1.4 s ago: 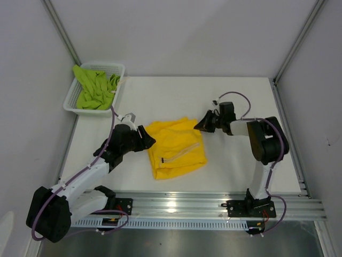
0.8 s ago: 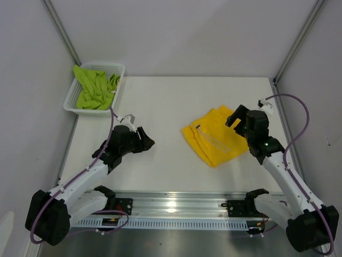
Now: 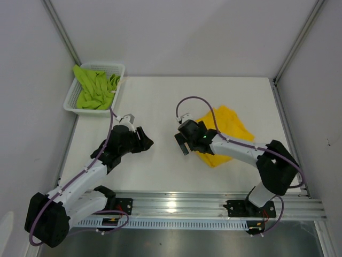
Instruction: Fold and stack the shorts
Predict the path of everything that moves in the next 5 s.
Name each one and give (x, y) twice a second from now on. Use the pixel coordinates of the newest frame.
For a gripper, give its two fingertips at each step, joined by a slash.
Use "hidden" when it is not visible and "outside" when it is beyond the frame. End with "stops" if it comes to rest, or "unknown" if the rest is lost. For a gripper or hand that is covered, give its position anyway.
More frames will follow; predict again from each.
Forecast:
yellow shorts: (218, 135) (219, 135) (219, 135) (220, 135) (227, 137) (236, 143) (251, 167) (261, 164) (266, 153) stops
robot's right gripper: (187, 147)/(203, 138) (190, 145)/(203, 134) (193, 142)/(203, 133) (191, 144)/(200, 133) (197, 139)/(205, 131) (211, 143)/(211, 143) (226, 161)/(226, 161) (239, 153)/(239, 153) (243, 145)/(243, 145) (241, 145)/(251, 141) (210, 135)/(228, 132)

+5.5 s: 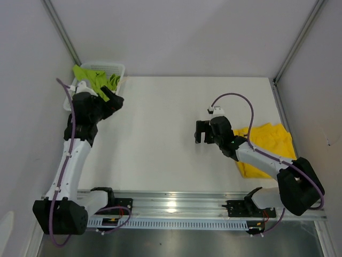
green shorts: (96, 89) (96, 89) (96, 89) (96, 89) (96, 90) (96, 90) (97, 87) (121, 78) (150, 111) (169, 154) (164, 155)
robot's left gripper: (108, 109)/(122, 99) (89, 99)/(97, 84) (99, 102)/(105, 89) (105, 86)/(105, 86) (95, 84)/(103, 71) (108, 91)/(108, 91) (104, 80)/(104, 80) (124, 38)/(124, 38) (118, 20)/(118, 20) (137, 104)/(148, 94) (114, 95)/(128, 85)
robot's right gripper: (195, 135)/(212, 133) (190, 139)/(206, 136) (191, 140)/(207, 137) (192, 139)/(208, 136) (192, 139)/(208, 136) (192, 139)/(209, 136) (193, 139)/(209, 136) (193, 137)/(210, 134) (200, 133)/(218, 133) (205, 132)/(222, 132) (192, 142)/(208, 141)

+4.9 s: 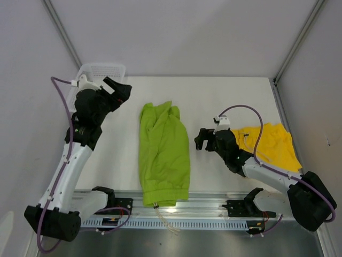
green shorts: (164, 155) (164, 155) (164, 155) (162, 154) (159, 148) (159, 139) (159, 139) (159, 139) (159, 139) (154, 143) (150, 148)
robot's left gripper: (117, 97)/(131, 87) (117, 111)/(132, 104) (113, 119)/(130, 114) (115, 125)/(132, 121) (138, 137)/(153, 142) (148, 142)/(164, 150) (148, 140)/(163, 146) (155, 142)/(166, 148) (158, 144)/(158, 144) (143, 142)/(143, 142) (126, 145)/(126, 145)
robot's right gripper: (196, 139)/(212, 138) (182, 168)/(195, 169) (183, 193)/(195, 194) (181, 188)/(181, 188) (173, 151)/(173, 151) (160, 139)/(160, 139) (161, 138)/(161, 138) (161, 139)/(161, 139) (157, 136)/(168, 139) (171, 119)/(182, 126) (176, 112)/(185, 118)

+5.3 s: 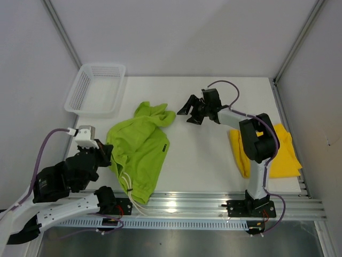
green shorts: (139, 152) (130, 152) (130, 152) (130, 152) (136, 144) (153, 135) (172, 130) (165, 120) (177, 139) (189, 158) (185, 154)
robot's left gripper: (112, 145)/(112, 145) (101, 147)/(101, 147) (100, 147)/(100, 147) (100, 147)/(100, 147) (100, 141)/(100, 141) (112, 115)/(112, 115) (68, 96)/(68, 96) (123, 70)/(123, 70) (80, 106)/(80, 106) (84, 109)/(84, 109) (147, 112)/(147, 112)
robot's right gripper: (178, 114)/(186, 120) (168, 116)/(175, 123) (164, 118)/(169, 124) (165, 121)/(165, 121) (184, 103)/(184, 103) (231, 82)/(231, 82) (288, 88)/(288, 88) (242, 79)/(242, 79) (287, 85)/(287, 85) (336, 103)/(336, 103) (230, 111)/(230, 111)

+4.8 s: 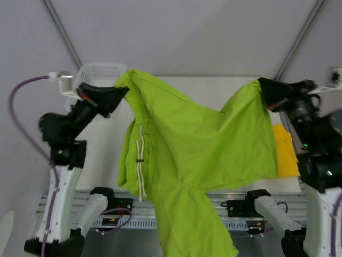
green shorts: (191, 158) (178, 150) (179, 142) (184, 133) (189, 124) (190, 122) (190, 122) (191, 122) (192, 122) stops
robot's left gripper: (128, 86)/(128, 86) (154, 114)/(154, 114) (153, 73)/(164, 69) (141, 85)/(155, 79) (138, 117)/(152, 112) (138, 121)/(151, 116) (141, 122)/(151, 117) (142, 121)/(151, 117) (143, 121)/(151, 117) (143, 121)/(151, 117) (148, 117)/(148, 117)
robot's right gripper: (261, 77)/(261, 77) (229, 109)/(229, 109) (234, 81)/(240, 87) (217, 87)/(228, 94) (166, 145)/(176, 142) (145, 180)/(154, 172) (147, 180)/(153, 174) (155, 178)/(155, 178) (172, 172)/(172, 172) (176, 171)/(176, 171) (179, 169)/(179, 169)

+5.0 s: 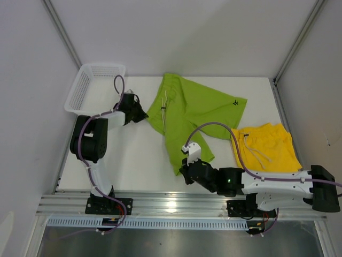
green shorts: (194, 120) (194, 119) (184, 123) (171, 128) (169, 128) (169, 129) (168, 131) (170, 142) (164, 144) (163, 139) (163, 134)
robot's left gripper: (148, 117)/(148, 117) (142, 108)/(142, 108) (131, 102)/(131, 102) (119, 103)/(119, 103) (119, 103)/(119, 103) (119, 104)/(119, 104) (117, 106)/(117, 106) (112, 120)/(112, 120) (102, 118)/(102, 118) (98, 117)/(98, 117) (99, 108)/(99, 108)
robot's right gripper: (180, 169)/(180, 169) (198, 174)/(198, 174) (197, 179)/(197, 179) (173, 207)/(179, 197) (160, 203)/(167, 192) (163, 195)/(168, 187) (163, 197)/(163, 197) (169, 214)/(169, 214) (184, 174)/(184, 174) (201, 135)/(201, 135) (206, 114)/(206, 114)

